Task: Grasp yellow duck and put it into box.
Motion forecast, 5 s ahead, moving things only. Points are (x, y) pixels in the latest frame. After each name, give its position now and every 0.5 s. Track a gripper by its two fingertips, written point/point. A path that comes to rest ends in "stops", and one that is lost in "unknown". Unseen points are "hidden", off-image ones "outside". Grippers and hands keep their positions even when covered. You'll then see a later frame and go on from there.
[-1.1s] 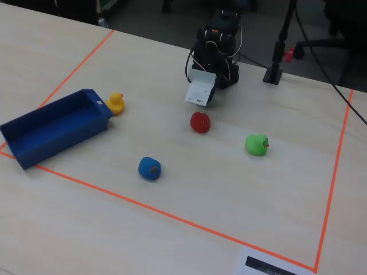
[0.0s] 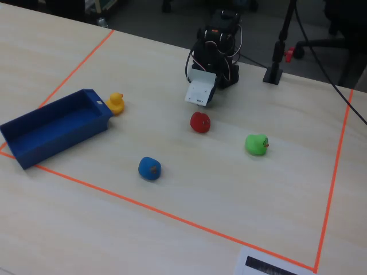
yellow rubber duck: (115, 104) (115, 104) (115, 104) (115, 104) (115, 104) (115, 104) (115, 104) (115, 104) (114, 103) (114, 93) (125, 65)
gripper: (200, 106)/(201, 107) (200, 106)/(201, 107) (200, 106)/(201, 107) (191, 106)/(191, 106) (119, 64)/(119, 66) (124, 73)/(126, 84) (122, 90)/(128, 102) (116, 96)/(121, 109) (109, 103)/(114, 116) (103, 99)/(103, 101) (127, 61)/(127, 62)

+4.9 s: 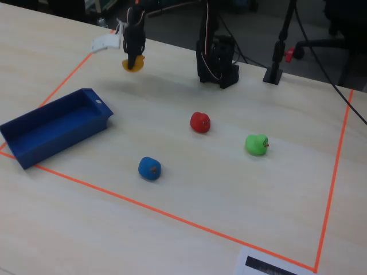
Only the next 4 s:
yellow rubber duck: (133, 64) (95, 70) (80, 103) (71, 120) (65, 128) stops
gripper: (130, 67)/(130, 68) (88, 68)/(88, 70) (70, 107)/(70, 109) (65, 121)/(64, 124) (56, 108)/(54, 113) (139, 71)/(139, 71) (191, 99)/(191, 99) (198, 107)/(198, 107) (199, 107)/(199, 107)

